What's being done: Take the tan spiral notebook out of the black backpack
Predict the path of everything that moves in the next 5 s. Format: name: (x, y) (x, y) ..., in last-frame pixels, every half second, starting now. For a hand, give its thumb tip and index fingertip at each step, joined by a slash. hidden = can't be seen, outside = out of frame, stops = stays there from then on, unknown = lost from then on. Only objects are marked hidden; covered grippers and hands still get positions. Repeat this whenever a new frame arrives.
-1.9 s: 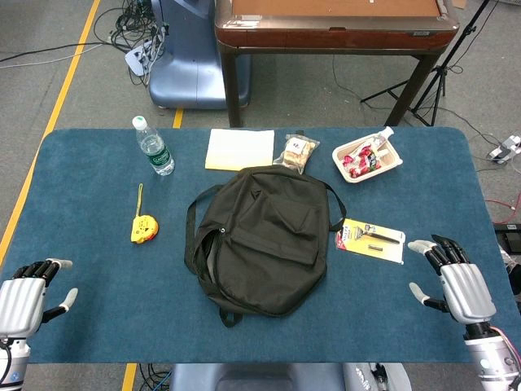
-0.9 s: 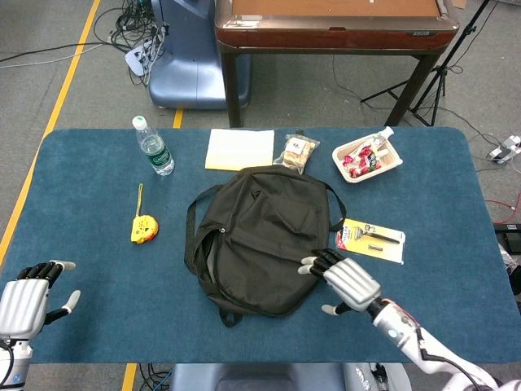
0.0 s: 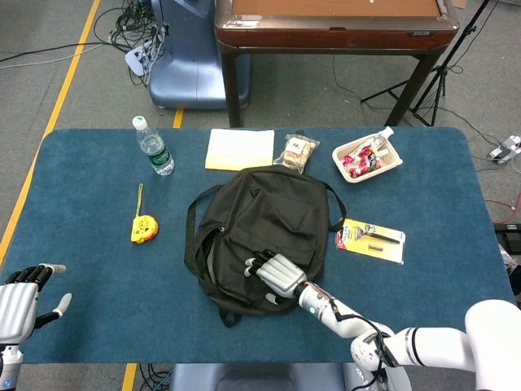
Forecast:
left robot hand: (69, 295)/(64, 269) (72, 292)/(68, 266) (111, 278)/(112, 253) (195, 294)/(199, 280) (224, 293)/(233, 280) (234, 288)/(247, 273) (240, 283)/(258, 267) (240, 278)/(257, 261) (235, 272)/(252, 257) (233, 267)/(250, 252) (245, 271)/(262, 253)
right robot hand: (266, 296)/(246, 274) (264, 279)/(252, 264) (277, 248)/(269, 235) (291, 236)/(285, 219) stops

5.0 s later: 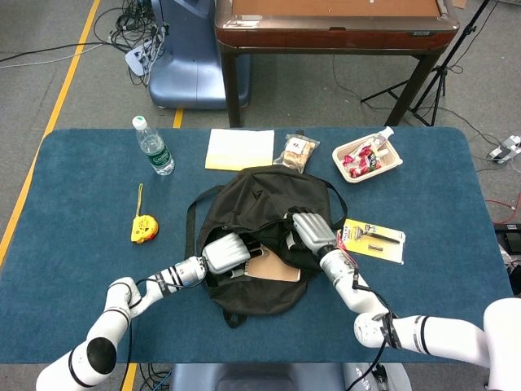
tan spiral notebook: (271, 252) (274, 251) (278, 248) (277, 253) (271, 261) (252, 261) (224, 258) (196, 242) (196, 217) (218, 213) (234, 228)
left robot hand: (245, 271)/(262, 253) (247, 270)/(264, 249) (253, 264)/(266, 248) (257, 266)/(267, 254) (256, 270)/(264, 261) (243, 268)/(248, 259) (211, 255)/(216, 243) (181, 232)/(187, 220) (183, 206)/(188, 193) (210, 200)/(215, 187) (230, 216)/(235, 205)
right robot hand: (290, 235)/(285, 218) (291, 235)/(287, 218) (292, 235)/(287, 218) (294, 232)/(289, 216) (296, 231)/(291, 214) (298, 229)/(295, 213) (296, 239)/(291, 222) (292, 264)/(278, 229) (312, 268)/(296, 217) (333, 259)/(324, 204) (342, 257)/(335, 200)

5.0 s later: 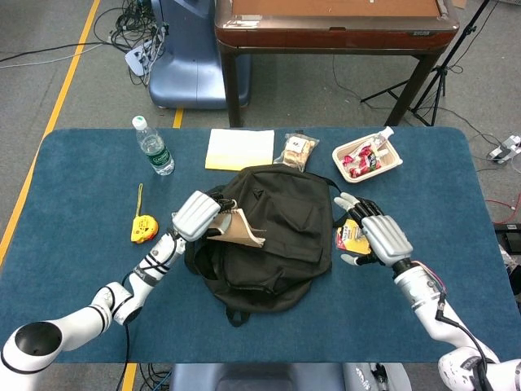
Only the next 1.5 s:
tan spiral notebook: (234, 228) (229, 241) (212, 259) (212, 259)
left robot hand: (230, 216)/(235, 205) (218, 254)/(233, 210) (175, 260)/(184, 213) (123, 256)/(120, 214)
right robot hand: (342, 257)/(335, 200) (352, 254)/(346, 196) (374, 260)/(371, 204) (393, 262)/(390, 230)

